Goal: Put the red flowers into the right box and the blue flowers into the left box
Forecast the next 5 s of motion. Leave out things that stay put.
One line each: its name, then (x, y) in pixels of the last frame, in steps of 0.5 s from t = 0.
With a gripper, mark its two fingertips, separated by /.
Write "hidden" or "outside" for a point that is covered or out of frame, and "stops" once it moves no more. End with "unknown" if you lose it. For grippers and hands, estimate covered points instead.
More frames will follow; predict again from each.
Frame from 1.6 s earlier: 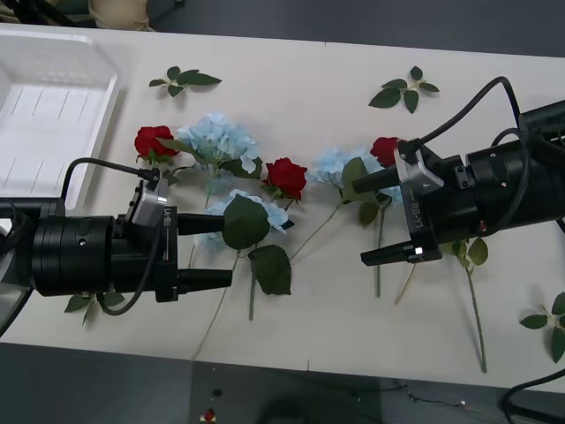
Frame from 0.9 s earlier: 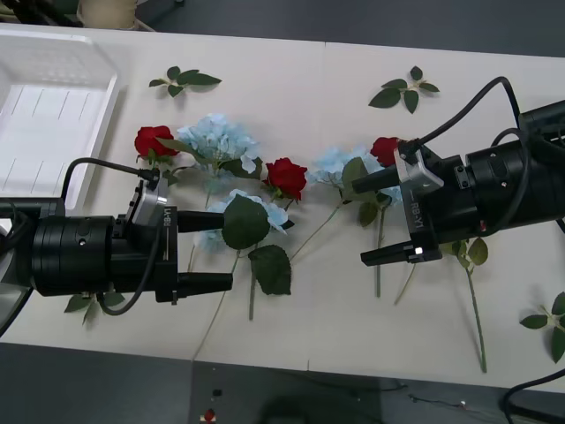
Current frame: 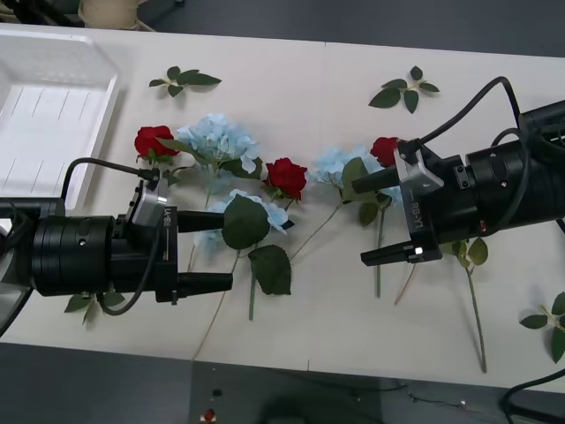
red rose: (156, 190) (156, 190) (156, 190) (156, 190) (156, 190) (156, 190) (156, 190) (156, 190) (158, 189) (158, 176) (145, 141)
red rose: (468, 268) (468, 268) (468, 268) (468, 268) (468, 268) (467, 268) (466, 268) (470, 269) (480, 269) hidden hidden
blue hydrangea: (212, 175) (212, 175) (212, 175) (212, 175) (212, 175) (212, 175) (212, 175) (212, 175) (214, 176) (222, 180) (222, 179)
robot's left gripper: (231, 278)/(224, 224) (231, 278)/(224, 224) (223, 249)/(217, 200) (144, 210)/(128, 165) (134, 195)/(107, 178) (146, 202)/(114, 189) (167, 210)/(135, 197) (173, 225)/(143, 205) (160, 216)/(149, 208) (150, 203)/(150, 202) (123, 145)/(123, 144)
robot's right gripper: (361, 254)/(353, 190) (361, 255)/(353, 192) (379, 275)/(379, 226) (485, 256)/(518, 246) (492, 243)/(536, 254) (469, 250)/(512, 259) (441, 256)/(481, 261) (461, 257)/(465, 258) (497, 242)/(497, 242) outside outside

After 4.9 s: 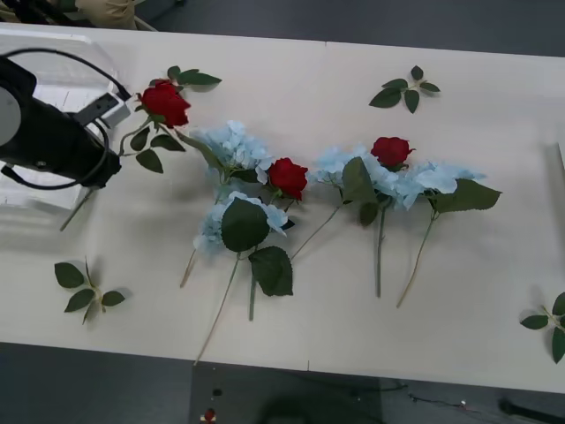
red rose: (134, 143) (190, 134) (245, 124) (300, 115) (314, 120) (327, 126) (335, 129) stops
robot's left gripper: (117, 165)/(117, 165) (174, 95)/(174, 95) (261, 140)/(260, 139) (284, 165)/(284, 165) (307, 179)/(306, 179) (313, 182)/(313, 181) (314, 182)/(314, 182) (314, 182)/(314, 182) (314, 182)/(314, 182) (314, 182)/(314, 182) (317, 192)/(311, 173)
robot's right gripper: outside outside outside (532, 160)/outside (469, 188)/(514, 171) (402, 226)/(434, 196) (328, 240)/(345, 215) (293, 243)/(308, 219) (262, 230)/(279, 206) (257, 224)/(265, 215) (261, 220)/(261, 220)

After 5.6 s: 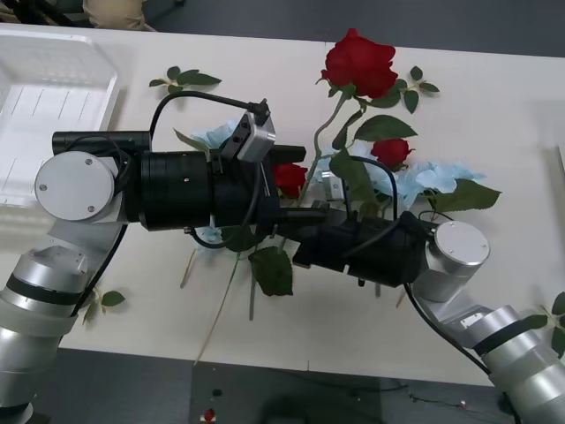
red rose: (339, 129) (404, 128) (561, 128) hidden hidden hidden hidden hidden hidden hidden hidden
blue hydrangea: (222, 179) (222, 179) (222, 179) (222, 179) (216, 167) (146, 127) (17, 89) (8, 120) (17, 131) stops
blue hydrangea: (436, 211) (436, 211) (436, 211) (436, 211) (436, 211) (436, 211) (436, 211) (436, 211) (434, 210) (427, 207) (421, 204)
robot's left gripper: (323, 211)/(305, 157) (225, 186)/(211, 139) (184, 215)/(165, 187) (225, 208)/(204, 182) (227, 203)/(224, 199) (169, 139)/(169, 139) outside outside outside (59, 107)/(34, 95) (180, 205)/(154, 181)
robot's right gripper: (263, 218)/(264, 218) (345, 217)/(346, 217) (514, 212)/(514, 212) outside outside outside outside (527, 219)/outside (433, 234)/(472, 229) (396, 230)/(432, 226) (404, 214)/(418, 212)

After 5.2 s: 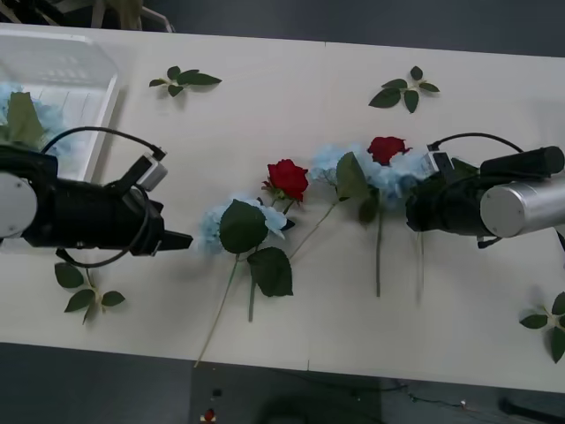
blue hydrangea: (237, 260) (237, 260) (237, 260) (217, 239) (182, 206) (38, 105) hidden (2, 106) (3, 110) stops
blue hydrangea: (418, 203) (417, 180) (416, 158) (395, 142) (363, 131) (349, 131) (329, 137) (321, 137) (311, 140) (297, 142) (281, 137)
robot's left gripper: (190, 241)/(164, 211) (240, 285)/(216, 249) (244, 302)/(222, 265) (242, 275)/(240, 272) (201, 239)/(200, 239) outside outside outside outside (52, 113)/(10, 89) (185, 199)/(164, 183)
robot's right gripper: (410, 213)/(411, 213) (457, 182)/(457, 182) (433, 159)/(433, 159) (357, 145)/(357, 145) (339, 140)/(339, 139) (331, 145)/(331, 145) (313, 156)/(313, 155) (305, 150)/(305, 149) (305, 150)/(305, 149) (280, 156)/(280, 155) (267, 147)/(267, 147)

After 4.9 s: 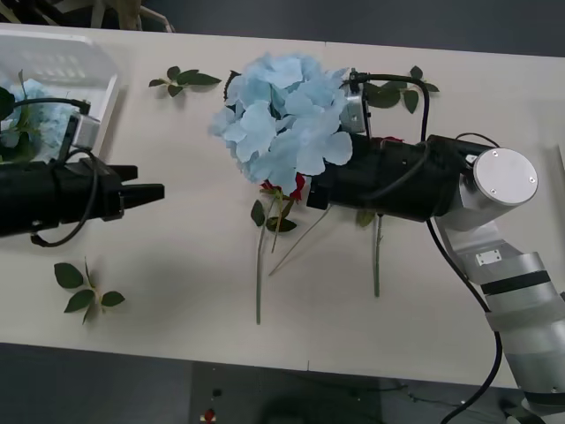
blue hydrangea: (282, 138) (281, 131) (280, 126) (280, 126) (263, 104) (136, 66) (62, 91) (17, 130) (15, 156) (28, 161) (42, 153)
robot's left gripper: (161, 189)/(137, 172) (241, 231)/(225, 203) (292, 218)/(280, 198) (286, 202)/(286, 202) (277, 189)/(277, 189) (166, 143)/(166, 142) (14, 161)/(13, 161) outside outside outside outside
robot's right gripper: (267, 150)/(267, 150) (264, 142)/(264, 141) (264, 142)/(264, 142) (264, 142)/(264, 142) (260, 152)/(269, 133) (262, 163)/(278, 130) (360, 204)/(373, 184) (398, 203)/(424, 197) (397, 196)/(428, 195) (370, 200)/(400, 197) (375, 200)/(390, 198)

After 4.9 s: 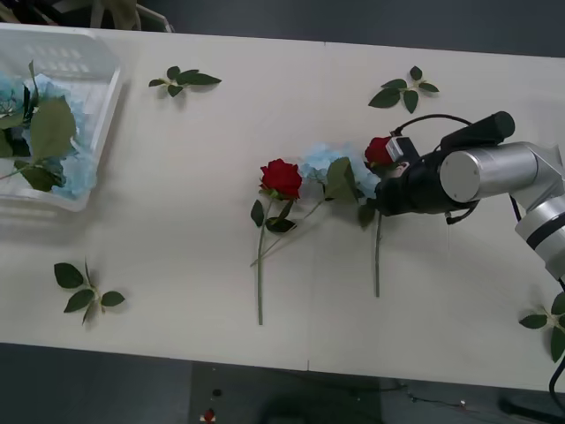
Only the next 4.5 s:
red rose: (271, 223) (271, 223) (271, 223) (271, 223) (271, 223) (271, 223) (253, 212) (235, 200) (240, 158) (265, 163)
blue hydrangea: (327, 191) (327, 190) (332, 193) (333, 194) (333, 195) (333, 195) (335, 195) stops
robot's left gripper: outside outside (37, 119)/(8, 83) (170, 161)/(139, 131) (250, 223)/(221, 192) (281, 231)/(252, 204) (278, 221)/(270, 214) (236, 193)/(235, 193) (235, 134)/(235, 134) (267, 164)/(266, 164)
robot's right gripper: (371, 204)/(392, 200) (379, 193)/(379, 193) (383, 199)/(383, 199) (463, 157)/(463, 157) outside outside outside outside outside (503, 187)/(539, 187)

